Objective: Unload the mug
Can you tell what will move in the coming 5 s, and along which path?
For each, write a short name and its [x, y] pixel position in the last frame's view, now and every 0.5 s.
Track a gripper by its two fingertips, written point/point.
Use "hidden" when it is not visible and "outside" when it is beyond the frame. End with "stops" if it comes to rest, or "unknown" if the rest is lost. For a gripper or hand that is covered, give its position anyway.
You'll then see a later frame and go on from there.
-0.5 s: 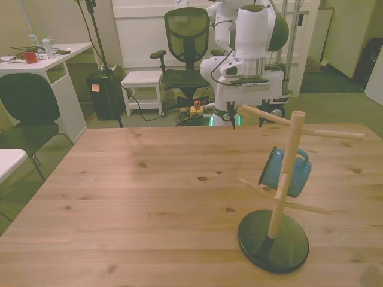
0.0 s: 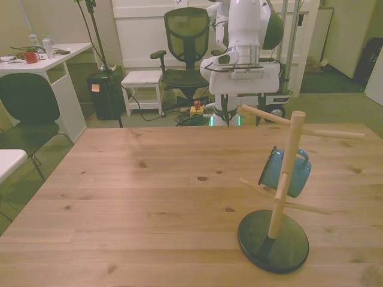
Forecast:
blue enamel mug: [285, 172] [285, 172] [285, 172] [285, 172] [285, 172] [285, 172] [286, 172] [287, 171] [289, 167] [292, 160] [299, 153]
gripper: [231, 125]/[257, 124] [221, 132]/[252, 131] [244, 141]/[278, 134] [251, 148]/[285, 141] [264, 160]/[297, 149] [278, 171]/[311, 158] [286, 170]/[314, 158] [292, 169]/[307, 162] [305, 163]/[306, 162] [309, 156]/[309, 156] [317, 147]/[317, 147]

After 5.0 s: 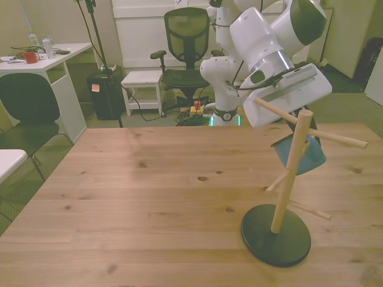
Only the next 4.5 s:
blue enamel mug: [299, 153] [314, 153] [328, 154] [327, 154] [301, 155] [276, 156] [267, 160] [266, 162] stops
gripper: [317, 147]/[317, 147] [332, 141]/[332, 141] [349, 142]/[349, 142] [342, 137]/[342, 137] [307, 147]/[307, 147] [285, 153]/[285, 153] [277, 161]/[277, 161] [277, 161]/[277, 161] [275, 160]/[280, 159] [262, 131]/[280, 130]

